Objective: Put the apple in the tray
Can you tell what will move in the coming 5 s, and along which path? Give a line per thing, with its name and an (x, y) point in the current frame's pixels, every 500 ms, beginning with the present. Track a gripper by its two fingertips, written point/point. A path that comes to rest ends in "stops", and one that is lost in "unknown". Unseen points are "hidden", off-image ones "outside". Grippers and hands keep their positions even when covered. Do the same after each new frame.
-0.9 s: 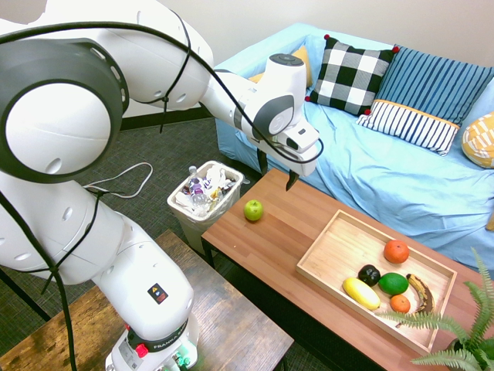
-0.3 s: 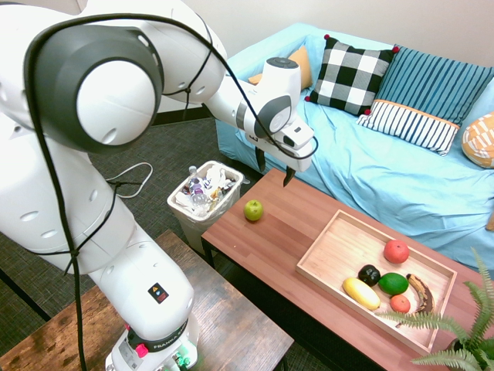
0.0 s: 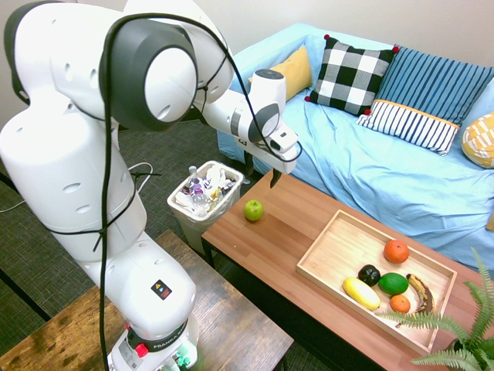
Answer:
green apple: (253, 210) (253, 210) (253, 210) (253, 210) (252, 210) (266, 200) (291, 199) (316, 219) (341, 238) (347, 243) (347, 242)
gripper: (276, 185)/(256, 173) (267, 198)/(250, 186) (266, 210)/(250, 199) (262, 217)/(247, 205) (260, 218)/(245, 206) (263, 210)/(250, 201) (308, 203)/(297, 192) (348, 232)/(338, 218) (349, 253)/(341, 239) (350, 253)/(341, 238) (346, 253)/(336, 237)

